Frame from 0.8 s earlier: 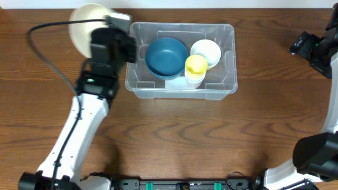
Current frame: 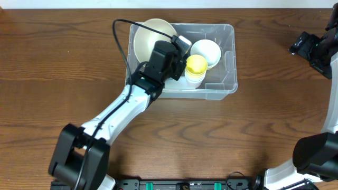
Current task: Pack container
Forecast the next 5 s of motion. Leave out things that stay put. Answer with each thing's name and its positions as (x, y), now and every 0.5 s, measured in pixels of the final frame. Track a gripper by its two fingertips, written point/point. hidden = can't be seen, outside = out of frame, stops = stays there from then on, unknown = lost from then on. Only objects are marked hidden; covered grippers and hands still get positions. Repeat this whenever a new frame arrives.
cream bowl: (156, 42) (164, 54) stops
robot's left gripper: (180, 53)/(180, 53) (177, 49)/(183, 53) (166, 42)/(172, 46) (144, 44)/(171, 56) (114, 85)/(144, 99) (87, 119)/(120, 134) (59, 136)/(99, 142) (79, 105)/(115, 110) (85, 99)/(119, 103) (96, 103)/(125, 107) (97, 104)/(125, 108)

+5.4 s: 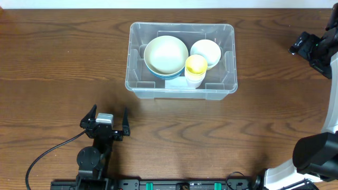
robot's right gripper: (297, 51)/(323, 69) (293, 51)/(319, 68) (265, 34)/(297, 46) (251, 78)/(283, 76) (242, 103)/(271, 99) (246, 106)/(274, 105) (250, 105)/(279, 107) stops

